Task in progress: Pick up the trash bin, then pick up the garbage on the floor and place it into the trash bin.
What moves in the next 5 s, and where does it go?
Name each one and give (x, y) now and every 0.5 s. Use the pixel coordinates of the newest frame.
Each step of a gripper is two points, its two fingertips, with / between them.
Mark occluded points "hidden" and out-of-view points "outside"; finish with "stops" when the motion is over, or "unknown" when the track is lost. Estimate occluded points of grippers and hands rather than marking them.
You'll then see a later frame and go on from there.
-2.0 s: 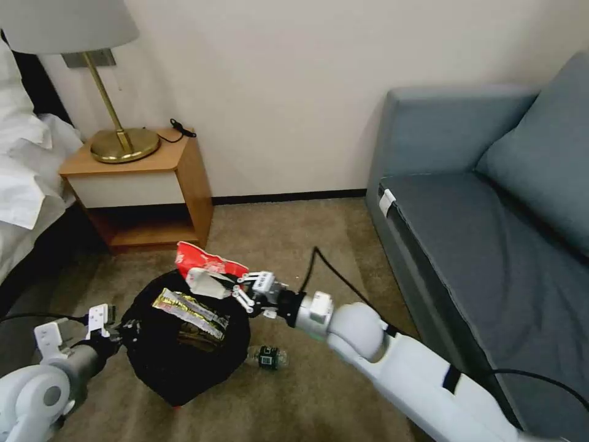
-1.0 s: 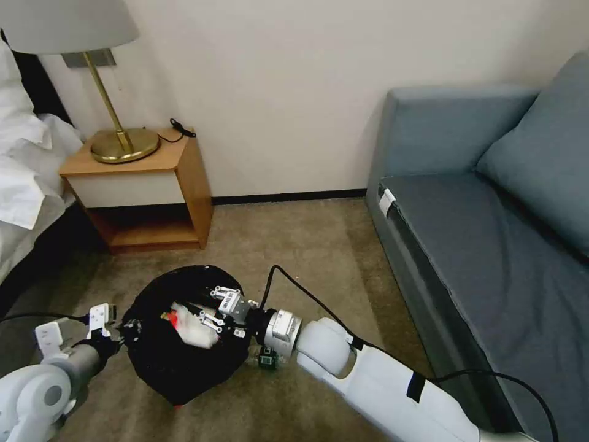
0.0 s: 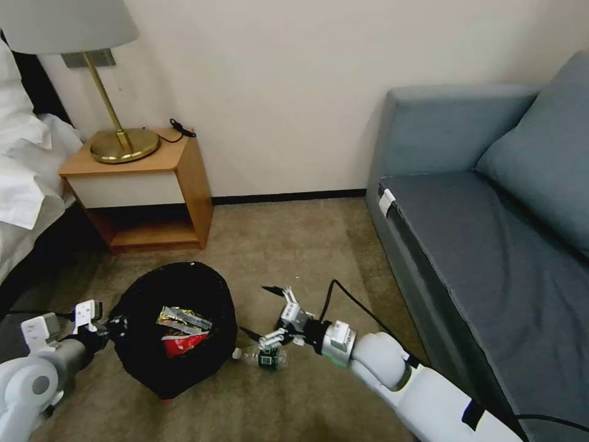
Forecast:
trash bin with black liner: (173, 330) (170, 330) (168, 331) (165, 331) (164, 332) (167, 332) (168, 332) (173, 332) (177, 333) (182, 334) (185, 335)
red and white snack bag: (185, 343) (182, 344) (180, 345) (177, 345) (176, 345) (179, 346) (180, 346) (185, 345) (190, 347) (194, 348) (198, 350)
plastic bottle with green label: (260, 357) (260, 357) (260, 357) (260, 357) (260, 357) (260, 358) (269, 349) (295, 312) (259, 303) (224, 293) (195, 293)
silver and gold foil wrapper: (184, 321) (182, 322) (179, 322) (177, 322) (176, 323) (179, 324) (179, 324) (184, 323) (188, 324) (193, 325) (196, 325)
robot's left gripper: (133, 313)/(135, 313) (127, 316)/(128, 315) (125, 318)/(126, 317) (124, 317)/(126, 316) (123, 317)/(124, 317) (126, 317)/(127, 317) (126, 318)/(127, 317) (133, 318)/(135, 317) (140, 317)/(142, 317) (144, 318)/(146, 317) (145, 318)/(146, 317)
robot's right gripper: (258, 283)/(235, 323) (275, 328)/(265, 367) (265, 338)/(257, 375) (279, 336)/(272, 371) (270, 342)/(264, 376) (272, 353)/(270, 371) (276, 352)/(273, 363) (314, 308)/(309, 316) (288, 276)/(281, 286) (228, 285)/(219, 297) (210, 294)/(201, 306)

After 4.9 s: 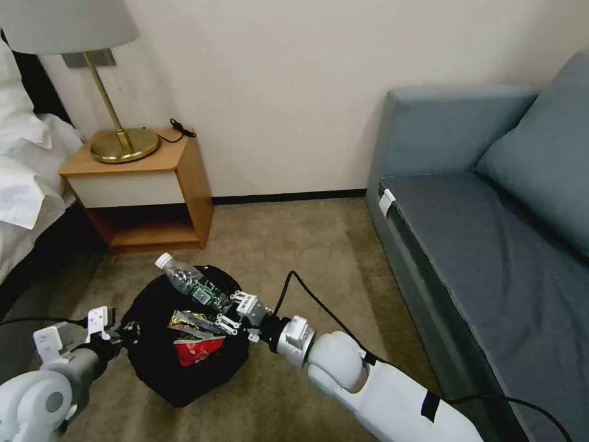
trash bin with black liner: (185, 335) (185, 335) (184, 333) (182, 330) (181, 326) (181, 324) (177, 331) (173, 339) (172, 342) (169, 342) (167, 343)
red and white snack bag: (198, 350) (196, 351) (192, 350) (188, 348) (186, 344) (185, 342) (181, 349) (175, 356) (172, 356) stops
plastic bottle with green label: (195, 285) (195, 321) (193, 337) (190, 342) (189, 340) (188, 338) (183, 347) (179, 355) (177, 355) stops
silver and gold foil wrapper: (196, 325) (195, 324) (197, 323) (197, 321) (197, 317) (196, 315) (190, 324) (185, 334) (180, 338) stops
robot's left gripper: (145, 318)/(146, 317) (144, 318)/(146, 317) (144, 318)/(145, 317) (141, 312)/(143, 311) (142, 308)/(143, 307) (140, 306)/(142, 305) (135, 315)/(137, 314) (133, 328)/(134, 327) (129, 330)/(138, 326) (117, 328)/(146, 316) (77, 285)/(123, 277)
robot's right gripper: (212, 292)/(203, 304) (211, 289)/(191, 316) (225, 280)/(194, 318) (287, 240)/(249, 263) (348, 245)/(308, 259) (395, 252)/(348, 261) (403, 268)/(355, 275) (396, 270)/(350, 277) stops

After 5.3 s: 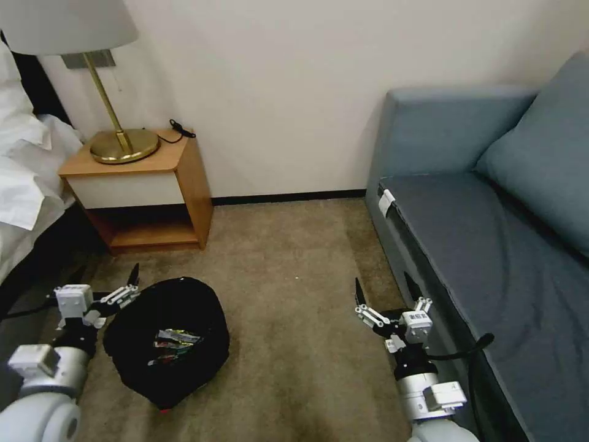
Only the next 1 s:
robot's left gripper: (87, 267)/(138, 267) (103, 281)/(158, 282) (126, 289)/(180, 292)
robot's right gripper: (406, 275)/(358, 280) (443, 289)/(389, 292) (447, 296)/(392, 296)

